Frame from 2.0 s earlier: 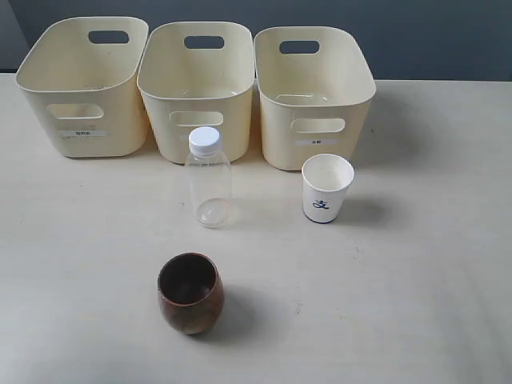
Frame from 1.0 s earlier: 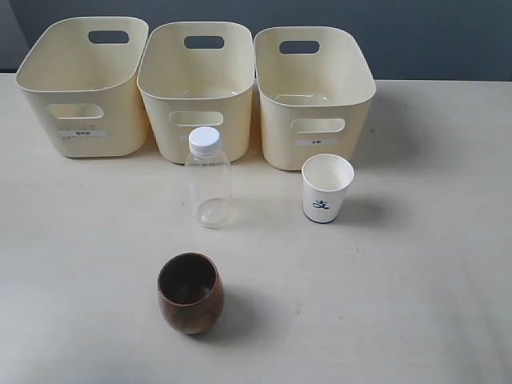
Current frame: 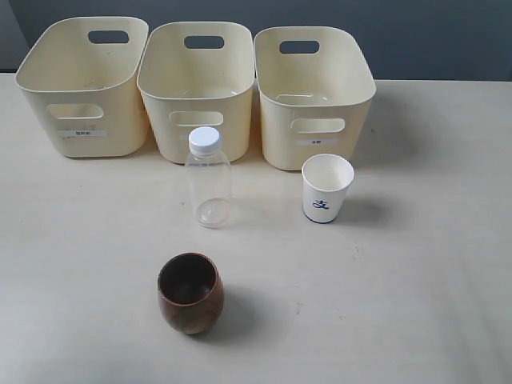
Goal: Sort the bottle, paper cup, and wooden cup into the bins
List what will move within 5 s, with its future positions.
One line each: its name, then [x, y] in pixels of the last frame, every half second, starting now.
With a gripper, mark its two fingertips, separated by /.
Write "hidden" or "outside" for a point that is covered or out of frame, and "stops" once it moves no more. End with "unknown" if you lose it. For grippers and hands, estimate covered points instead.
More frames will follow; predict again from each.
white paper cup: [326, 188] [326, 188] [326, 188] [326, 188] [326, 188] [326, 188] [326, 188] [325, 176] [324, 165] [303, 131] [209, 40]
robot's right gripper: outside outside outside outside outside [335, 111]/[353, 91] [304, 166]/[327, 136] [301, 182]/[324, 153] [306, 188]/[318, 173] [300, 134]/[301, 133] [165, 6]/[166, 4]

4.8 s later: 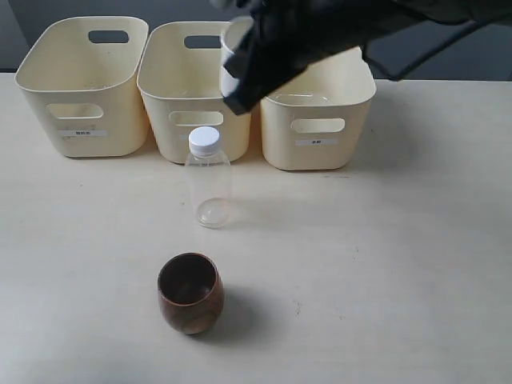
white paper cup: [242, 58] [158, 11] [183, 50] [226, 106] hidden hidden hidden hidden hidden hidden hidden
brown wooden cup: [190, 293] [190, 293] [190, 293] [190, 293] [190, 293] [190, 293] [190, 293] [190, 293] [190, 293] [190, 293] [201, 277]
robot's right gripper: [222, 62]/[223, 60] [142, 8]/[144, 7] [171, 50]/[171, 49] [210, 82]/[210, 81] [207, 91]/[219, 81] [194, 94]/[205, 78] [127, 258]/[147, 214] [189, 312]/[202, 267] [170, 317]/[183, 271] [168, 333]/[182, 289] [194, 317]/[195, 311]

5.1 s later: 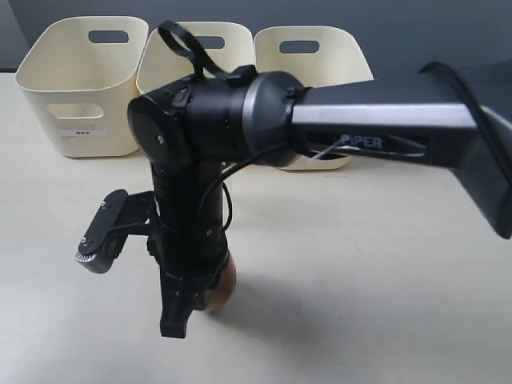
brown wooden cup: [203, 273] [251, 117] [313, 36] [308, 66] [308, 100] [305, 110] [300, 114] stops
robot's right gripper: [195, 309]/[196, 303] [229, 152]/[231, 145] [304, 38]/[308, 34] [287, 81]/[290, 78] [291, 105]/[294, 104] [288, 110]/[300, 103] [267, 44]/[282, 38] [181, 95]/[213, 71] [181, 134]/[214, 110] [188, 153]/[222, 127] [184, 154]/[218, 129]

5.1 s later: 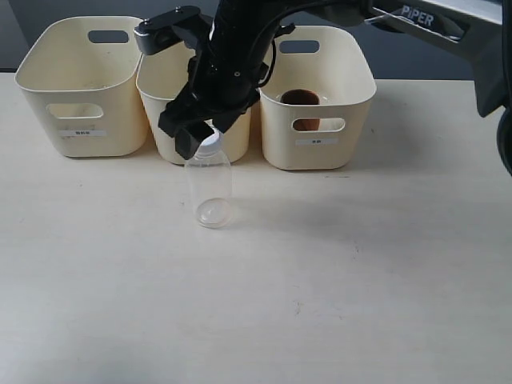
clear plastic bottle with white cap: [209, 178] [207, 177] [123, 114] [72, 10] hidden hidden hidden hidden [111, 95] stops
robot's right gripper: [183, 154]/[217, 128] [190, 157]/[213, 139] [100, 93]/[129, 71] [65, 1]/outside [101, 58]/[128, 40] [106, 68]/[131, 49] [104, 69]/[132, 48] [103, 57]/[125, 41] [88, 5]/[88, 5] outside outside

